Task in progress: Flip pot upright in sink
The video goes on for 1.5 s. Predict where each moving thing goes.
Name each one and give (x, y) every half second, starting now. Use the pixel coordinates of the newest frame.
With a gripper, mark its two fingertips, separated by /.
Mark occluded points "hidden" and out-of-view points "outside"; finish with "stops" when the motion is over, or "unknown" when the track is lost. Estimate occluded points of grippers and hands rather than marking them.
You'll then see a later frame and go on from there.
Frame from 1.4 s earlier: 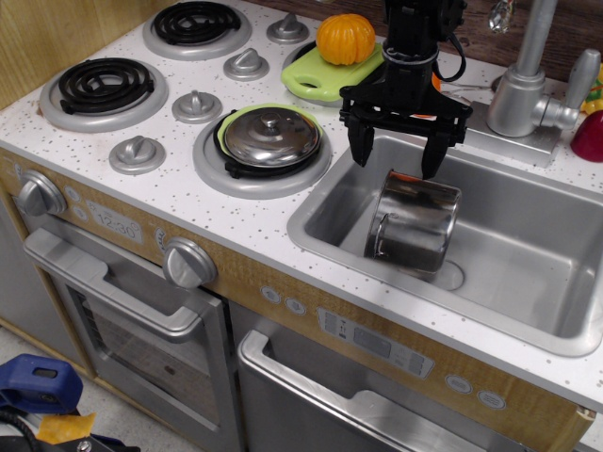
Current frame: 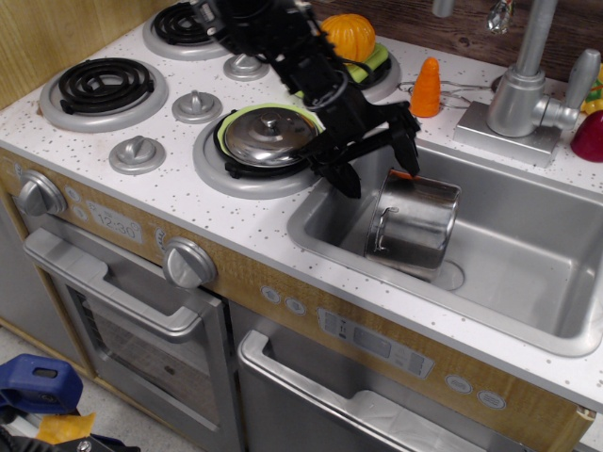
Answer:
stainless steel pot: (413, 225) (426, 231) (437, 234) (433, 234)
black robot gripper: (357, 197)/(416, 175) (399, 197)/(439, 182) (438, 202)/(466, 193) (463, 211)/(482, 210)

